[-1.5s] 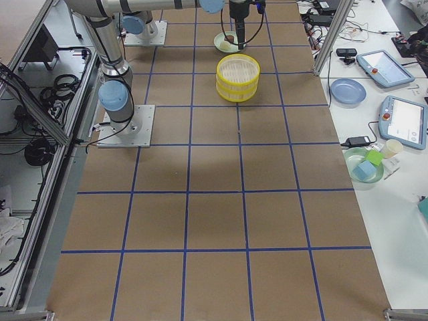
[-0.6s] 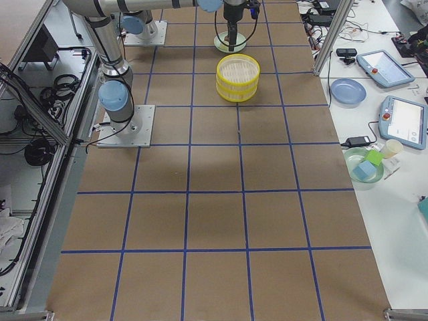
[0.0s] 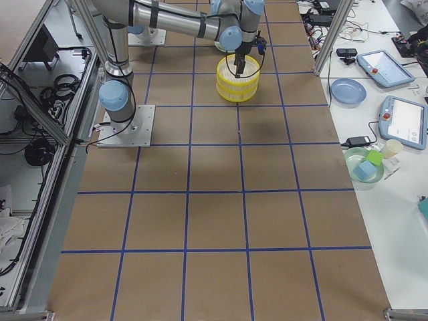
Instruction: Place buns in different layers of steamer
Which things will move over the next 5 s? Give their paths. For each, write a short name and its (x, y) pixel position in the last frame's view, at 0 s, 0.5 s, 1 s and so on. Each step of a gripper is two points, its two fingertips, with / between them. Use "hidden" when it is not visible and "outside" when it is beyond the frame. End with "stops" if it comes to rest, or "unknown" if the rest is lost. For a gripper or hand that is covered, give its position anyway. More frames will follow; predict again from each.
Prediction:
yellow steamer upper layer: (238, 74) (239, 74) (240, 75) (241, 76) (243, 80) (244, 81) (245, 77) (245, 72) (246, 67) (245, 69) (244, 73)
yellow steamer base layer: (237, 85) (237, 85) (238, 85) (239, 87) (241, 90) stops
robot's left gripper: (226, 28)/(227, 37) (226, 36)/(227, 45) (225, 41)/(226, 49) (225, 44)/(225, 49) (226, 45)/(226, 47) (230, 40)/(230, 41) (238, 26)/(237, 27) (239, 23)/(239, 23) (238, 29)/(239, 30) (235, 48)/(236, 49) (233, 69)/(234, 70)
robot's right gripper: (235, 66)/(236, 78) (239, 80)/(240, 89) (239, 86)/(240, 87) (242, 92)/(242, 93) (243, 95)/(243, 96) (243, 95)/(243, 96) (242, 90)/(242, 91) (246, 82)/(246, 84) (246, 79)/(246, 80) (244, 88)/(244, 90) (243, 90)/(243, 91)

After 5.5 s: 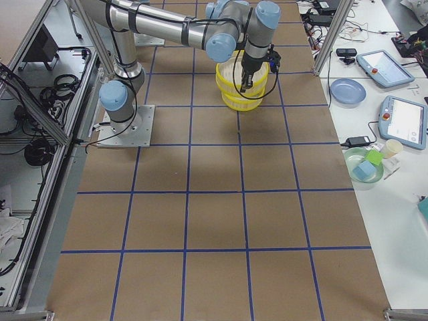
yellow steamer upper layer: (242, 78) (242, 78) (242, 78) (247, 81) (252, 83) (250, 83) (247, 82) (245, 82) (244, 81) stops
robot's left gripper: (234, 77)/(235, 78) (232, 77)/(238, 80) (233, 70)/(242, 75) (239, 53)/(247, 59) (239, 36)/(241, 45) (233, 33)/(234, 42) (230, 35)/(230, 44) (228, 37)/(228, 44) (228, 39)/(228, 42) (234, 34)/(234, 35) (239, 24)/(238, 25)
robot's right gripper: (242, 90)/(242, 92) (242, 91)/(242, 92) (242, 91)/(242, 93) (244, 95)/(244, 96) (251, 97)/(251, 98) (250, 96)/(250, 97) (248, 96)/(248, 97) (247, 97)/(247, 98) (246, 96)/(246, 97) (244, 93)/(244, 94) (247, 77)/(248, 85)

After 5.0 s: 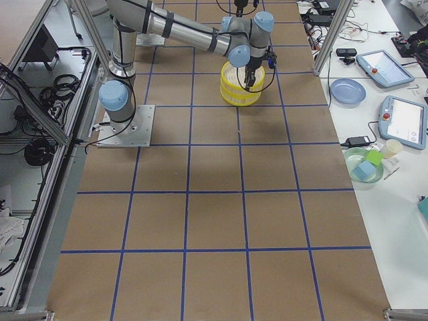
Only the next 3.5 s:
brown bun: hidden hidden (235, 43) (239, 57) (243, 72) (241, 73) (239, 72) (237, 71)
robot's left gripper: (238, 24)/(238, 25) (238, 28)/(239, 30) (235, 45)/(236, 45) (236, 57)/(237, 58) (235, 58)/(239, 61) (237, 40)/(243, 47) (239, 8)/(242, 16) outside
robot's right gripper: (247, 79)/(248, 87) (243, 50)/(245, 62) (236, 39)/(236, 52) stops

